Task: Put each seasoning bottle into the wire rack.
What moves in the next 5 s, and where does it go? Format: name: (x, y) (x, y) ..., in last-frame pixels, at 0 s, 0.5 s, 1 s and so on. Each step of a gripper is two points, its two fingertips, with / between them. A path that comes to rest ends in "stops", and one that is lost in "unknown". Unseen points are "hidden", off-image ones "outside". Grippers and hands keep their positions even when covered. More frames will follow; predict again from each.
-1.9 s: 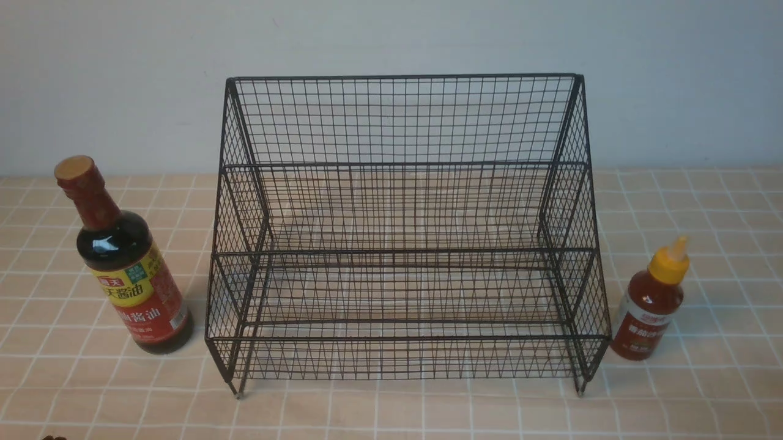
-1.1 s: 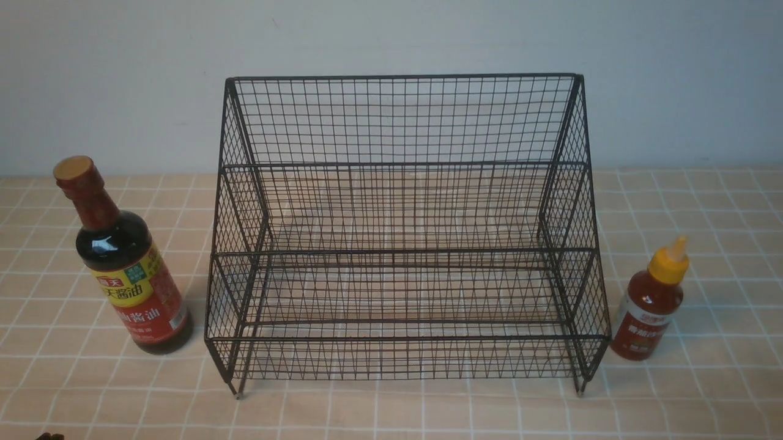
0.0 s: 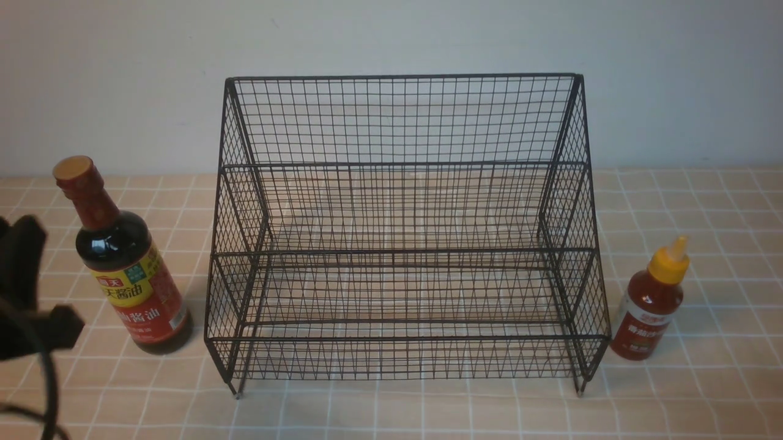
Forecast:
dark soy sauce bottle: (127, 263) (127, 263) (127, 263) (98, 265) (162, 232) (216, 239) (249, 251) (254, 262) stops
left gripper: (0, 220)/(35, 221) (62, 178)/(115, 180) (62, 164)/(106, 163) (28, 149)/(84, 150) (80, 94)/(142, 93) (162, 113)/(212, 116) (211, 133)/(256, 141) (206, 143)/(264, 156) outside outside (0, 371)/(3, 371)

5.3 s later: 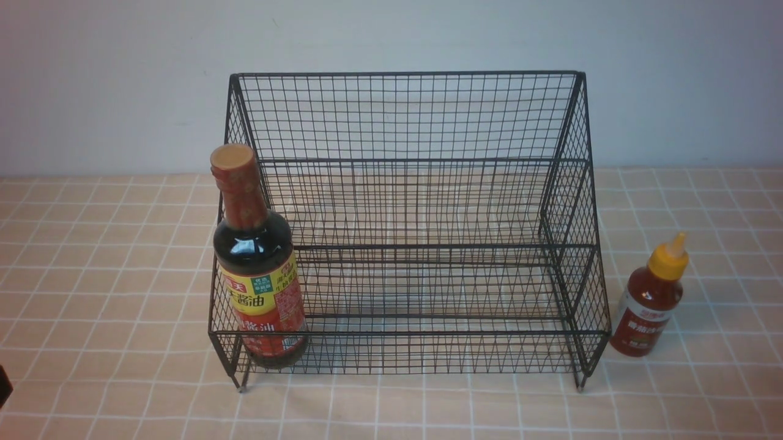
red sauce bottle with yellow cap: (650, 304) (650, 304) (650, 304) (650, 304) (650, 304) (650, 304) (650, 304) (650, 304) (645, 292) (637, 273) (629, 253)
left gripper: (0, 369)/(1, 369) (20, 411)/(29, 411) (34, 437)/(47, 437) stops
right gripper: outside outside outside outside outside outside outside (687, 218)/(734, 211) (662, 221)/(714, 211) (653, 206)/(696, 189) (644, 191)/(678, 166)

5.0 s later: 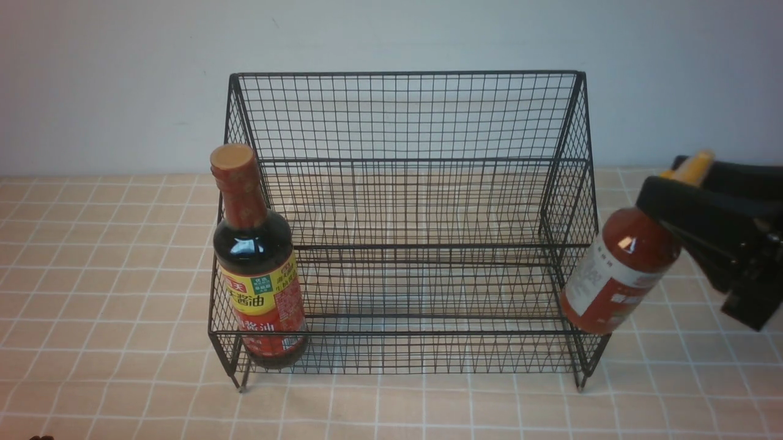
red sauce bottle with yellow cap: (629, 253) (584, 257) (547, 267) (542, 302) stops
right gripper: (644, 191)/(678, 166) (582, 197)/(612, 175) (530, 211)/(557, 190) (519, 253)/(547, 229) (558, 224)/(593, 196) outside outside outside outside outside outside

